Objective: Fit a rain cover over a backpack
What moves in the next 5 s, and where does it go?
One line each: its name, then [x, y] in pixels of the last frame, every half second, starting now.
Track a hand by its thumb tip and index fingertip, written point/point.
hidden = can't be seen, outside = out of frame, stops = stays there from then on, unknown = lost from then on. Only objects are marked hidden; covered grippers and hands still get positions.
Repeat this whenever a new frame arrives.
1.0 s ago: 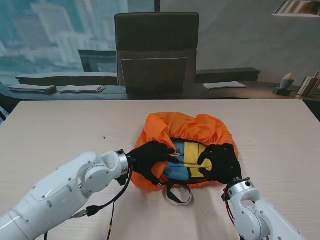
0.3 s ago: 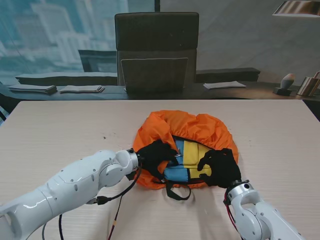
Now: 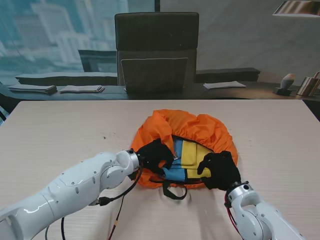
orange rain cover: [184, 149] [181, 148] [180, 147] [180, 147] [179, 147] [176, 146] [173, 146] [171, 146] [170, 146] stops
blue and yellow backpack: [186, 157] [183, 155] [182, 155] [181, 155] [180, 153] [177, 151] [174, 149] [173, 148] [171, 148] [170, 148] [168, 148]
left hand: [164, 175]/[170, 166] [160, 159]/[164, 151] [162, 164]/[169, 151] [160, 179]/[173, 160] [161, 169]/[169, 158] [159, 160]/[164, 152] [156, 155]/[160, 147] [154, 156]/[159, 147] [152, 161]/[158, 151] [150, 166]/[157, 154] [144, 156]/[149, 143]
right hand: [201, 179]/[198, 173] [200, 183]/[194, 175] [198, 182]/[192, 175] [197, 183]/[193, 176] [195, 185]/[190, 178] [192, 187]/[187, 179] [192, 187]/[187, 177] [195, 181]/[190, 169] [193, 166]/[190, 157] [192, 152]/[189, 144] [191, 148]/[188, 141]

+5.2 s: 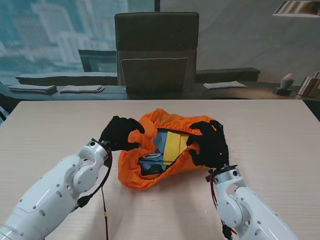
orange rain cover: [167, 147] [166, 148] [162, 145] [160, 142] [165, 152] [166, 148] [162, 145] [159, 147] [161, 148] [163, 151] [163, 152]
left hand: [139, 145]/[143, 133] [135, 167]/[137, 157] [128, 134]/[128, 130] [115, 125]/[114, 121] [139, 148]/[144, 133] [155, 172]/[162, 148] [143, 158]/[139, 144] [122, 153]/[121, 140] [126, 148]/[127, 129] [134, 147]/[136, 117] [142, 145]/[143, 118]
right hand: [190, 151]/[187, 145] [188, 157]/[185, 149] [191, 155]/[189, 148] [198, 143]/[200, 134] [184, 155]/[183, 148] [181, 145]/[181, 137] [189, 144]/[189, 136] [191, 150]/[189, 142] [192, 151]/[190, 136] [192, 148]/[191, 121] [190, 143]/[188, 121]

